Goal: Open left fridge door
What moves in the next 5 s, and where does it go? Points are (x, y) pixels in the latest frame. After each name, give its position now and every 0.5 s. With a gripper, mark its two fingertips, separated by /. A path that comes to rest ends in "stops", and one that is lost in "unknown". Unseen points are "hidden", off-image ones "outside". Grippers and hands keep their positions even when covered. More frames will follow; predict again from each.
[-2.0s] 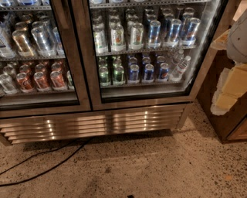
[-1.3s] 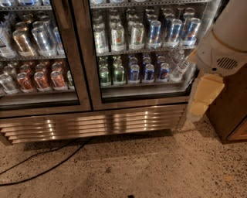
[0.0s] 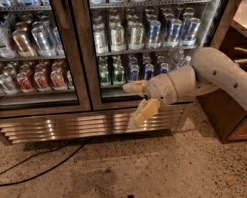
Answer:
steel-framed glass fridge door: (39, 58) (39, 58) (39, 58) (39, 58) (39, 58) (39, 58) (39, 58) (39, 58) (39, 58) (43, 58) (46, 61)
robot gripper: (123, 87)/(132, 128) (127, 88)/(137, 128) (123, 82)/(135, 127) (115, 72)/(128, 125) (108, 62)/(122, 124) (110, 63)/(118, 125) (112, 63)/(113, 126) (115, 59)/(110, 120) (121, 43)/(108, 102) (120, 34)/(100, 93) (121, 34)/(100, 93)

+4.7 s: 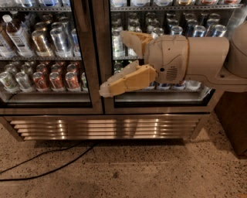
steel-framed glass fridge door: (47, 57) (46, 63) (52, 65) (61, 66) (63, 71) (73, 68) (72, 67) (66, 67) (60, 67) (67, 72) (82, 74)
robot gripper: (121, 34)/(100, 93) (121, 34)/(100, 93) (121, 34)/(100, 93) (121, 34)/(101, 93) (117, 36)/(100, 93) (119, 35)/(101, 92) (115, 39)/(102, 83) (109, 46)/(103, 69) (103, 52)/(103, 56) stops

